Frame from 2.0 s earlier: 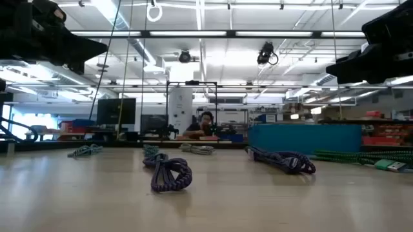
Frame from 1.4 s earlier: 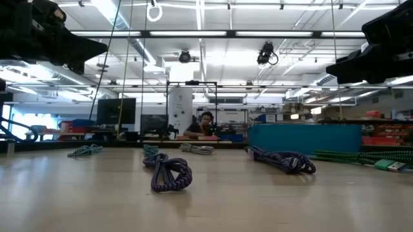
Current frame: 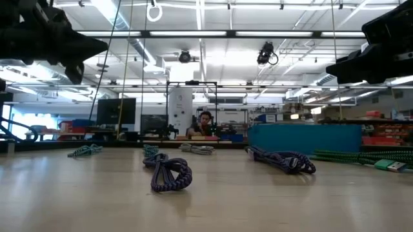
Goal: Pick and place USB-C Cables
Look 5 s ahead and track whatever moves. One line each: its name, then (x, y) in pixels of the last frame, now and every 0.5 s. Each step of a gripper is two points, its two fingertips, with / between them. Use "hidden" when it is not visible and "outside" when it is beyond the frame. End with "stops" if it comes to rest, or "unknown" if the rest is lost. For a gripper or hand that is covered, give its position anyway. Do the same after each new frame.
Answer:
green braided USB cable: (368, 159) (368, 159) (368, 159) (368, 159) (368, 159) (368, 159) (368, 159) (368, 159) (366, 158) (351, 137) (291, 47)
robot's left gripper: (108, 49)/(108, 47) (110, 50)/(110, 48) (108, 27)/(108, 25) (108, 26)/(104, 10) outside outside outside outside outside outside outside
robot's right gripper: (326, 72)/(325, 72) (322, 37)/(322, 38) outside outside outside (304, 31)/(309, 43) (363, 65)/(370, 70) (397, 127)/(412, 125) outside outside (295, 50)/(296, 51)

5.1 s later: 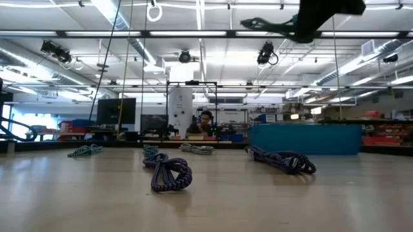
green braided USB cable: (279, 29) (292, 42) (284, 80) hidden hidden hidden hidden hidden hidden hidden hidden
robot's left gripper: outside outside outside outside outside outside outside (100, 55)/(111, 51) (85, 93)/(103, 97) (71, 113)/(88, 122) (71, 149)/(92, 154)
robot's right gripper: (298, 40)/(299, 41) (316, 49)/(316, 49) (302, 83)/(302, 83) (318, 115)/(318, 115) (330, 146)/(330, 146) (331, 147)/(330, 147) (312, 128)/(310, 129) (243, 26)/(242, 33) outside outside outside

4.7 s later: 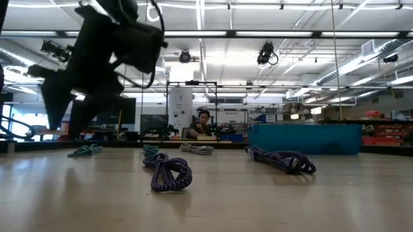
teal braided USB cable: (85, 151) (93, 150) (95, 150) (96, 150) (96, 150) (92, 150) (95, 146) (93, 65) hidden hidden hidden
robot's left gripper: (52, 130)/(70, 139) (76, 147)/(97, 152) (87, 126)/(107, 128) (85, 127)/(107, 128) (86, 138)/(108, 138) (79, 154)/(102, 154) (91, 156)/(95, 156) (128, 81)/(130, 80) outside outside outside

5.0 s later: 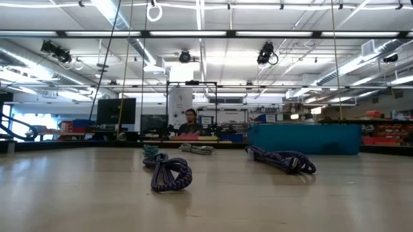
teal braided USB cable: hidden hidden hidden hidden (279, 43) (290, 71) (289, 94) (298, 110) (307, 116) (302, 115) hidden
robot's right gripper: outside outside outside outside (267, 40)/(267, 41) (280, 71)/(280, 72) (270, 90)/(270, 90) (297, 117)/(296, 118) (301, 118)/(300, 118) (301, 122)/(300, 122) (309, 136)/(308, 137)

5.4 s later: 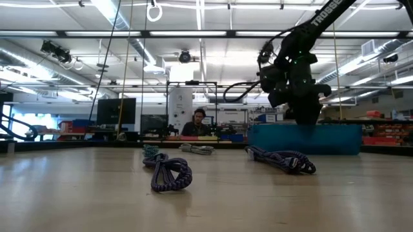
teal braided USB cable: (150, 151) (150, 151) (150, 151) (150, 151) (150, 151) (150, 151) (157, 140) (165, 130) (172, 120) hidden hidden
robot's left gripper: outside outside (135, 58)/(145, 57) (157, 107)/(147, 107) (157, 118)/(149, 119) (152, 141)/(135, 142) (174, 147)/(159, 152) (161, 157)/(157, 158) (181, 119)/(180, 119) (187, 13)/(187, 13) outside
robot's right gripper: (309, 136)/(306, 138) (269, 87)/(268, 91) (238, 7)/(237, 13) outside outside outside outside outside outside outside outside

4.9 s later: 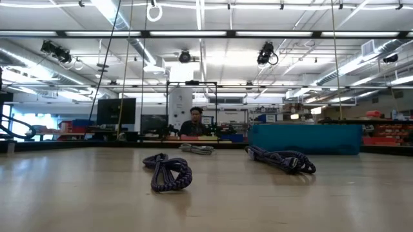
teal braided USB cable: hidden hidden hidden hidden hidden hidden hidden hidden hidden (288, 67) (290, 98)
robot's right gripper: outside outside outside outside outside outside outside outside (273, 14)/(273, 15) (291, 53)/(292, 54) (290, 89)/(291, 90)

